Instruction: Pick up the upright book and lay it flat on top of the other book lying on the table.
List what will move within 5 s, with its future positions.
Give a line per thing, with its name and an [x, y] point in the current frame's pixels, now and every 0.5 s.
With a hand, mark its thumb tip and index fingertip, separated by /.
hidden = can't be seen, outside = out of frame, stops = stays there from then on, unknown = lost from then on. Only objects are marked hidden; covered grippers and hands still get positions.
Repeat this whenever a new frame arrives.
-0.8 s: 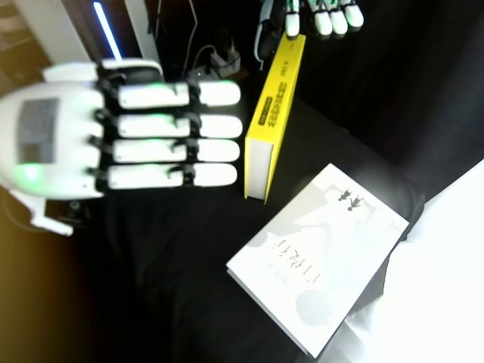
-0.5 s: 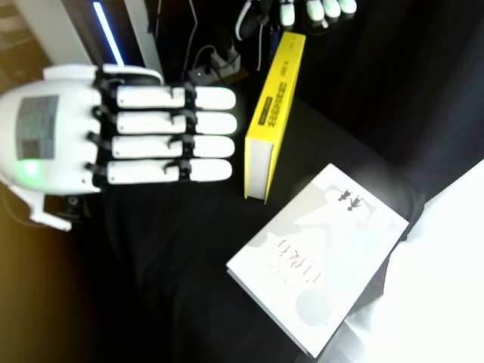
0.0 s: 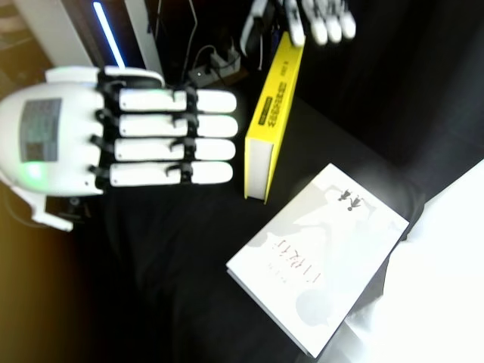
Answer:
yellow book: [273, 118] [274, 116] [273, 110] [276, 102] [242, 89] [251, 89] [257, 88] [253, 81] [253, 73] [255, 60] [273, 87]
left robot hand: [163, 82]/[236, 101] [168, 84]/[240, 99] [169, 89]/[240, 101] [160, 68]/[237, 68] [204, 15]/[272, 0] [216, 44]/[270, 39] [224, 66]/[266, 71] [217, 51]/[263, 53] [202, 25]/[263, 17] [191, 7]/[264, 2] [225, 13]/[315, 6]
right robot hand: [246, 54]/[299, 45] [269, 67]/[311, 77] [271, 60]/[302, 72] [274, 41]/[309, 52] [271, 27]/[297, 38] [268, 18]/[296, 27] [265, 10]/[294, 18] [266, 5]/[294, 10] outside outside outside

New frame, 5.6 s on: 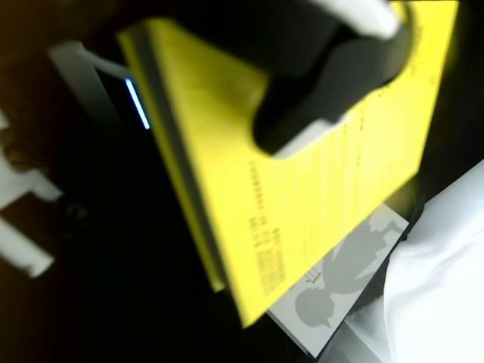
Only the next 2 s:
yellow book: [298, 130] [309, 179] [312, 200] [327, 203] [324, 227]
left robot hand: [280, 26]/[389, 15] [300, 115]/[369, 115] [277, 181]/[322, 209] [268, 177]/[356, 209] [262, 146]/[351, 203]

